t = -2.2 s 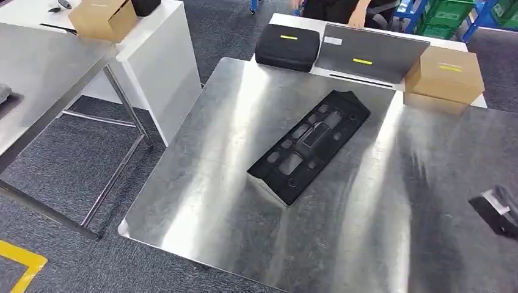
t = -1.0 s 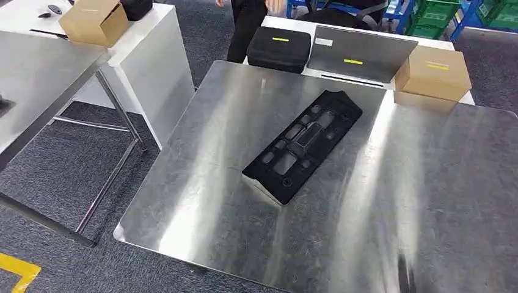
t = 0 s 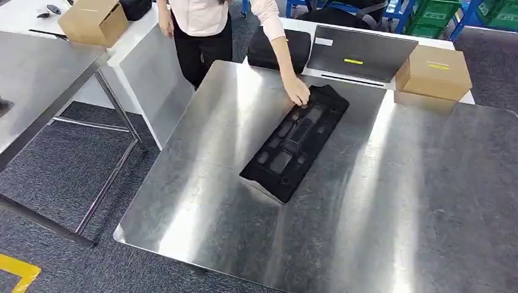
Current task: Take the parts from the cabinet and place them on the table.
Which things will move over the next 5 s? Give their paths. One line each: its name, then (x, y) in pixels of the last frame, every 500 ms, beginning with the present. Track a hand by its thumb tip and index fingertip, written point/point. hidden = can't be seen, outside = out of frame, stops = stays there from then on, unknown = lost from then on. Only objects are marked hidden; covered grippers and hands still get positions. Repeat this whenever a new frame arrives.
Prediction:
black plastic panel with cutouts: (295, 143) (181, 126) hidden hidden hidden hidden hidden hidden hidden hidden hidden
human hand on the left: (172, 31)/(170, 37) (127, 55)/(128, 63) outside outside outside outside outside outside outside outside outside
human hand on the right: (299, 104)/(305, 104) (210, 81)/(215, 89) outside outside outside outside outside outside outside outside outside

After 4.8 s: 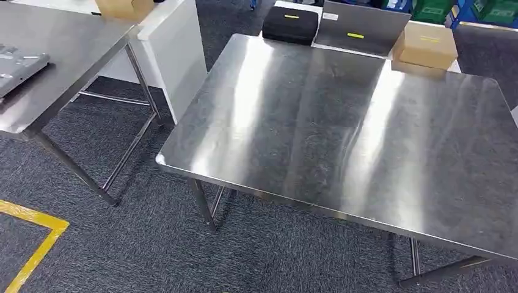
human hand on the left: outside outside outside outside outside outside (93, 161)/(90, 168) (141, 113)/(137, 118) (180, 79)/(177, 84) (253, 55)/(250, 59) (310, 35)/(306, 39)
human hand on the right: outside outside outside outside outside outside (63, 120)/(57, 128) (142, 68)/(138, 76) (180, 44)/(176, 51) outside (343, 2)/(338, 7)

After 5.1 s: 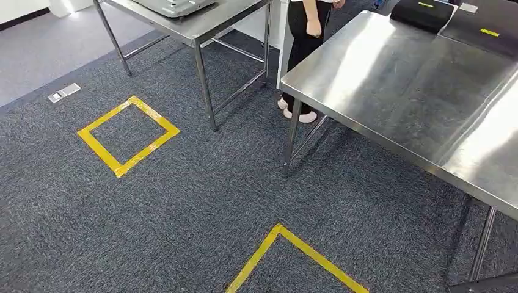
human hand on the left: (321, 32)/(316, 36) (384, 40)/(379, 45) (433, 61)/(427, 63) outside outside outside outside outside outside outside outside

